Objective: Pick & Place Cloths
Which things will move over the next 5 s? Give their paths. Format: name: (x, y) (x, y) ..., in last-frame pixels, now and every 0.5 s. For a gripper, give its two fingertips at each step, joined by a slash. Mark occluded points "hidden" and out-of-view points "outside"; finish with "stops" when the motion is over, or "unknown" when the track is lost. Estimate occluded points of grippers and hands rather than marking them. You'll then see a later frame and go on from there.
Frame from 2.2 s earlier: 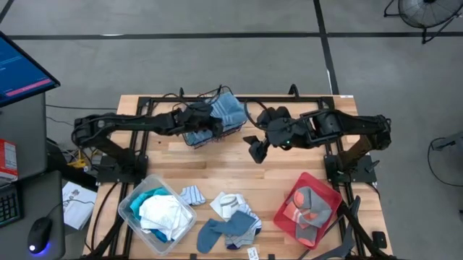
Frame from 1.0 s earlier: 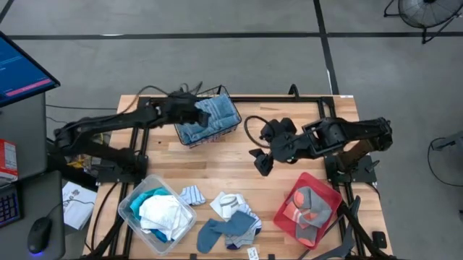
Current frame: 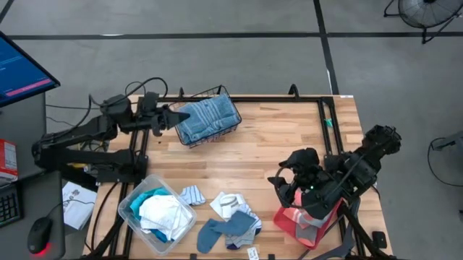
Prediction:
dark blue sock: (224, 229) (224, 229) (224, 229) (223, 229) (222, 230) (236, 222) (253, 213) (271, 204) (294, 213) (306, 212) (309, 210)
robot's left gripper: (190, 114)/(190, 114) (181, 133)/(181, 133) (156, 140)/(156, 140) (148, 141)/(148, 141) stops
robot's right gripper: (267, 176)/(278, 163) (266, 172)/(277, 159) (248, 182)/(261, 170) (223, 226)/(225, 208) (211, 235)/(214, 219) (221, 224)/(224, 217) (219, 207)/(219, 207) (272, 196)/(272, 196) (297, 219)/(297, 219) (320, 211)/(320, 211) (316, 199)/(318, 199)

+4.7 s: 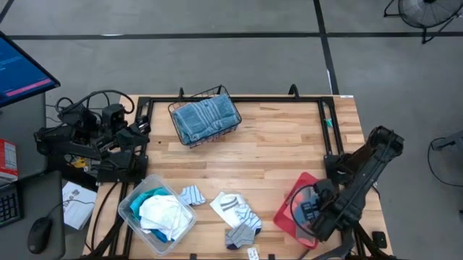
white sock with blue stripes: (248, 219) (248, 219) (248, 219) (248, 219) (248, 219) (248, 219) (264, 215) (280, 210) (296, 206) (297, 214) (299, 223)
robot's left gripper: (150, 140)/(150, 140) (152, 136)/(152, 136) (156, 130)/(151, 134) (165, 132)/(160, 137) (178, 134)/(174, 138) (177, 133)/(173, 137) (173, 131)/(168, 135) stops
robot's right gripper: (324, 205)/(325, 205) (313, 197)/(318, 196) (302, 200)/(316, 194) (270, 201)/(277, 190) (247, 214)/(251, 201) (245, 216)/(250, 204) (247, 206)/(247, 206) (261, 193)/(261, 193) (297, 201)/(297, 201) (304, 219)/(304, 219) (304, 220)/(305, 219)

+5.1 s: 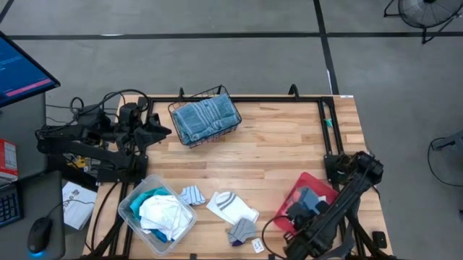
gray socks with tag: (242, 233) (242, 233) (242, 233) (243, 233) (244, 233) (251, 224) (294, 210) (312, 206) (318, 203) stops
robot's right gripper: (304, 222)/(307, 219) (299, 223)/(308, 214) (254, 229)/(258, 217) (245, 236)/(245, 224) (247, 227)/(248, 224) (256, 221)/(256, 221) (303, 207)/(303, 207) (322, 205)/(322, 205) (322, 201)/(325, 199) (309, 208)/(319, 200) (269, 209)/(276, 199)

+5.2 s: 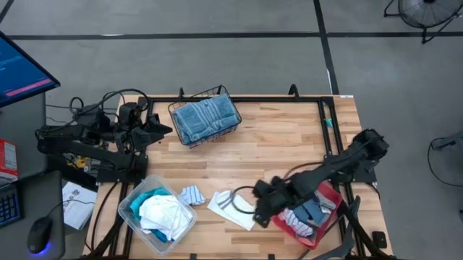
white socks with gray bands: (234, 209) (234, 209) (241, 203) (254, 196) (293, 189) (302, 194) (303, 202) (305, 210) stops
robot's left gripper: (172, 130)/(164, 136) (172, 130)/(164, 136) (172, 130)/(164, 136) (172, 130)/(164, 136) (172, 130)/(164, 136) (172, 130)/(164, 136) (172, 130)/(164, 136) (175, 141)/(167, 148) stops
robot's right gripper: (257, 210)/(263, 199) (238, 212)/(243, 200) (242, 210)/(246, 203) (254, 192)/(255, 191) (298, 185)/(298, 185) (311, 206)/(311, 206) (303, 209)/(309, 209) (300, 205)/(314, 202) (259, 205)/(271, 200) (201, 209)/(204, 197) (199, 208)/(199, 195)

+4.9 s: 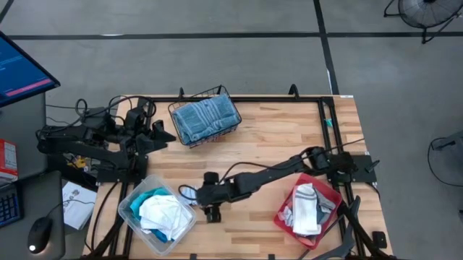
light blue striped sock: (192, 196) (192, 195) (195, 188) (219, 188) (282, 197) (317, 212) hidden hidden hidden hidden hidden
robot's right gripper: (202, 207)/(202, 194) (199, 204)/(199, 191) (203, 194)/(203, 193) (227, 192)/(228, 192) (289, 203)/(289, 202) (329, 216)/(329, 215) (325, 214)/(326, 213) (311, 225)/(318, 216) (308, 227)/(314, 219) (304, 225)/(307, 220) (303, 221)/(304, 221)

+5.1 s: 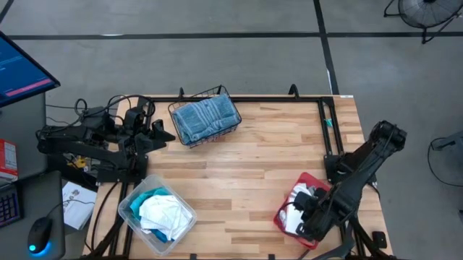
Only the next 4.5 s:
robot's left gripper: (175, 138)/(166, 144) (175, 138)/(166, 144) (175, 137)/(166, 140) (158, 140)/(157, 140) (146, 140)/(146, 140) (163, 143)/(163, 143) (166, 151)/(166, 151) (176, 159)/(176, 159) stops
robot's right gripper: (304, 219)/(304, 219) (304, 214)/(304, 213) (298, 210)/(298, 210) (291, 174)/(291, 174) (300, 156)/(300, 156) (301, 156)/(301, 156) (297, 165)/(297, 165) (296, 170)/(296, 170) stops

